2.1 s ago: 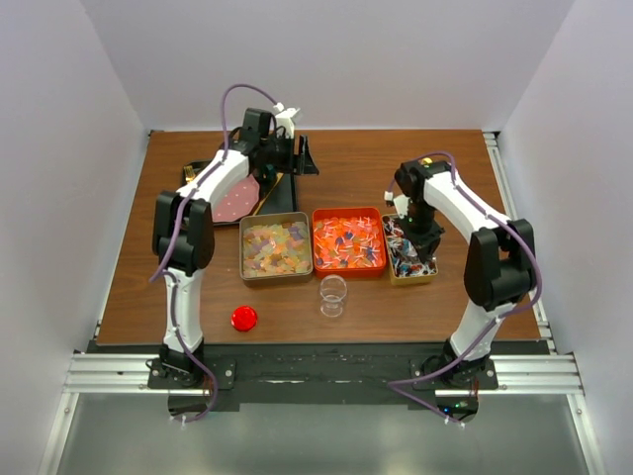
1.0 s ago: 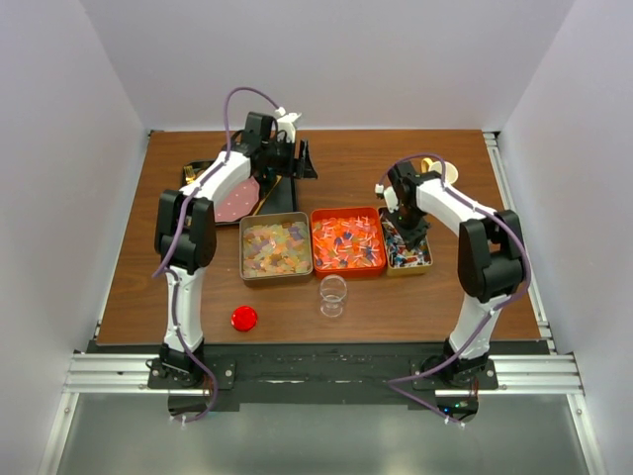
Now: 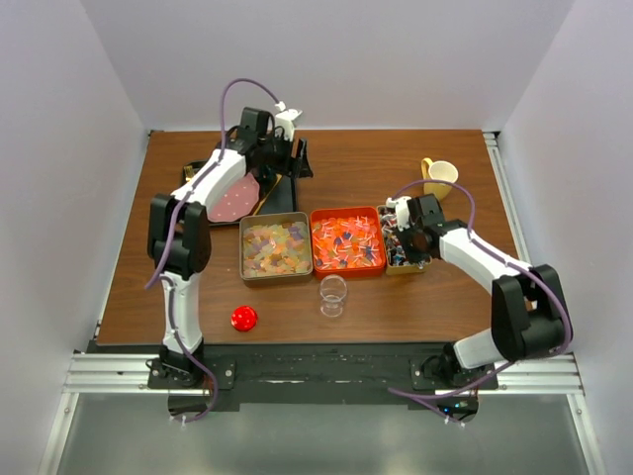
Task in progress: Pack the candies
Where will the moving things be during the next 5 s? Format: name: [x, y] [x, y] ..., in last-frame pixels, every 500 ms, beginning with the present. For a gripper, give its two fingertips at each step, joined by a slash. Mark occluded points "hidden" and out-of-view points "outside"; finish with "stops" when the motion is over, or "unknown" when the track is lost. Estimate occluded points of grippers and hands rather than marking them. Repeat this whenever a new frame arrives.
metal scoop: [399, 231] [392, 223] [385, 216] [375, 228] [363, 256] [362, 268] [362, 268] [360, 270] [357, 272] [353, 272] [350, 273]
robot's left gripper: [296, 168]/[312, 174] [289, 163]/[308, 173] [273, 164]/[294, 176] [244, 172]/[267, 181] [229, 178]/[254, 187] [219, 177]/[245, 186] [218, 179]/[244, 187] [214, 178]/[240, 186] [214, 177]/[240, 185] [215, 178]/[240, 185] [209, 177]/[235, 184]
robot's right gripper: [408, 257]/[410, 256] [408, 254]/[410, 253] [402, 241]/[403, 240] [401, 241]/[401, 239] [393, 264]/[392, 262] [393, 265]/[393, 263] [395, 259]/[394, 257] [392, 260]/[391, 258] [391, 260]/[390, 258] [388, 257]/[387, 255] [386, 256]/[385, 254]

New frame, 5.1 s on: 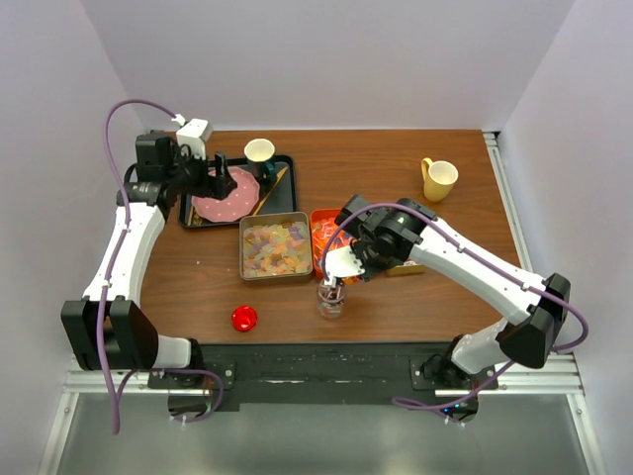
metal scoop: [349, 273] [347, 273] [345, 270] [335, 255] [330, 232] [346, 221] [393, 237] [408, 244] [410, 246] [415, 251] [412, 243]
robot's left gripper: [209, 177]/[235, 184] [210, 178]/[236, 183] [224, 178]/[245, 183] [281, 211]/[290, 219] [301, 224]/[309, 228] [313, 216]/[321, 219] [322, 206]/[330, 208] [321, 205]/[330, 207] [317, 201]/[326, 203] [314, 197]/[324, 200] [312, 197]/[323, 200]
robot's right gripper: [386, 256]/[385, 254] [387, 254]/[386, 252] [384, 254]/[384, 252] [369, 251]/[369, 249] [349, 230]/[350, 227] [360, 221]/[361, 219] [419, 238]/[420, 236] [428, 251]/[429, 249] [430, 254]/[431, 253] [432, 252]/[433, 250] [430, 248]/[431, 247]

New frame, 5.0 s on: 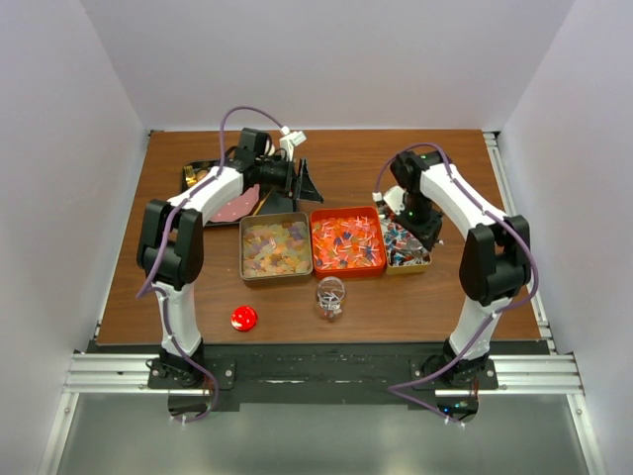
metal scoop: [412, 243] [407, 232] [401, 229] [399, 232] [398, 232] [398, 233] [395, 231] [390, 227] [385, 225] [379, 223] [368, 239]
robot's left gripper: [312, 197]/[323, 200] [311, 198]/[322, 201] [310, 199]/[321, 202] [309, 198]/[320, 201] [307, 202]/[319, 206] [305, 200]/[317, 205] [305, 199]/[317, 204] [302, 198]/[315, 204] [301, 197]/[313, 204] [287, 187]/[300, 195] [263, 190]/[279, 197]
robot's right gripper: [430, 248]/[431, 247] [423, 238]/[424, 237] [418, 234]/[419, 233] [415, 241]/[416, 240] [412, 241]/[413, 240] [412, 247]/[413, 246] [406, 240]/[407, 239] [402, 241]/[404, 240] [406, 238]/[407, 237] [405, 239]/[406, 238] [391, 249]/[391, 247]

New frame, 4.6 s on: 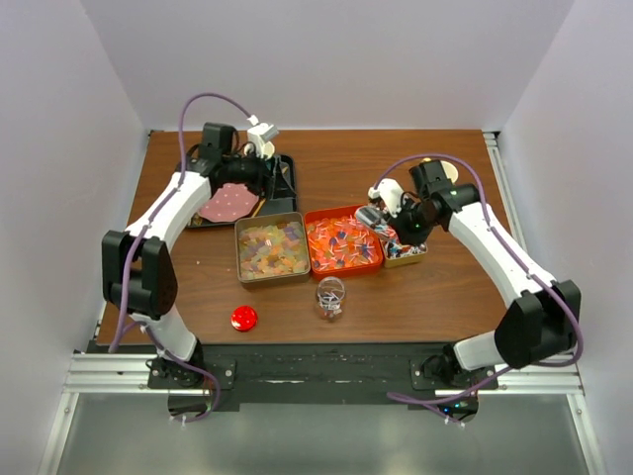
metal scoop: [378, 223] [366, 244] [354, 264] [346, 276] [342, 281] [342, 274] [340, 256] [327, 239] [336, 227] [361, 216] [345, 219]
robot's left gripper: [281, 187]/[295, 194] [261, 190]/[277, 197] [251, 187]/[268, 194] [247, 186]/[264, 193] [246, 185]/[263, 191] [252, 185]/[267, 192] [291, 223]/[291, 223] [298, 223]/[298, 223] [281, 218]/[290, 227] [228, 228]/[244, 242] [218, 257]/[231, 274]
robot's right gripper: [402, 241]/[403, 239] [388, 255]/[388, 253] [380, 259]/[379, 257] [381, 253]/[380, 251] [387, 253]/[386, 251] [389, 251]/[388, 249] [372, 249]/[372, 247] [339, 221]/[339, 219] [386, 218]/[386, 216] [386, 199]/[385, 197] [382, 191]/[381, 189]

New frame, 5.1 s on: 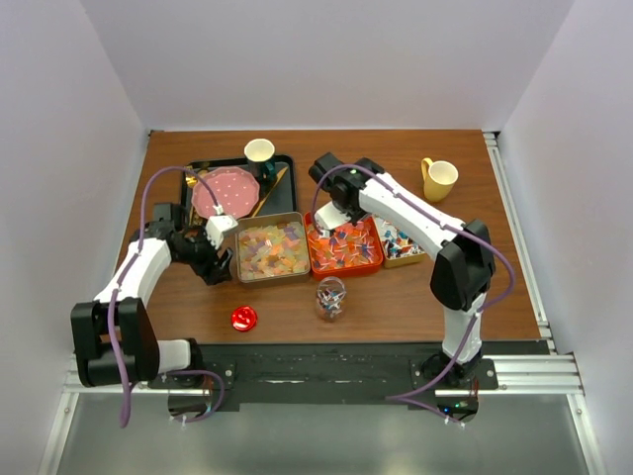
metal scoop: [341, 220] [335, 229] [333, 239] [336, 244] [339, 248] [341, 251] [342, 255] [340, 260] [338, 264] [338, 257] [340, 240]
robot's left gripper: [219, 260]/[231, 277] [221, 266]/[232, 285] [221, 268]/[232, 287] [222, 269]/[233, 287] [224, 269]/[234, 286] [225, 267]/[235, 283] [226, 266]/[236, 283] [225, 259]/[236, 275] [225, 250]/[236, 265] [224, 238]/[236, 251] [223, 230]/[236, 242]
robot's right gripper: [381, 191]/[379, 190] [376, 194]/[375, 193] [367, 205]/[366, 203] [367, 216]/[365, 215] [381, 218]/[380, 216] [367, 225]/[366, 224] [358, 237]/[357, 236] [359, 254]/[358, 253] [360, 260]/[360, 258] [361, 254]/[361, 252] [367, 248]/[367, 246]

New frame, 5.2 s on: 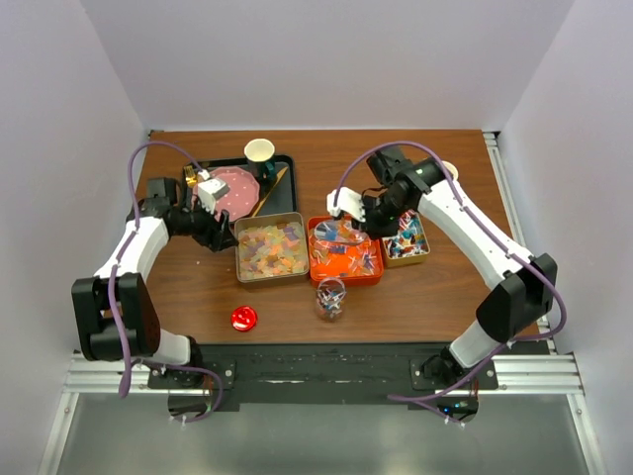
metal scoop: [341, 233] [349, 261] [348, 275] [343, 278] [342, 279] [343, 275] [346, 252] [334, 236] [338, 232] [344, 230] [351, 227]
robot's left gripper: [224, 231]/[238, 242] [223, 230]/[238, 241] [222, 235]/[238, 246] [222, 234]/[238, 246] [222, 233]/[238, 245] [224, 230]/[239, 242] [259, 217]/[259, 217] [263, 220]/[264, 221] [284, 214]/[284, 214] [285, 216]/[287, 217] [259, 214]/[270, 217]
robot's right gripper: [372, 237]/[372, 235] [386, 247]/[385, 245] [387, 248]/[386, 246] [385, 247]/[384, 245] [386, 244]/[385, 243] [386, 244]/[385, 242] [382, 242]/[382, 240] [359, 232]/[359, 230] [337, 214]/[337, 212] [330, 215]/[330, 213] [370, 222]/[370, 221]

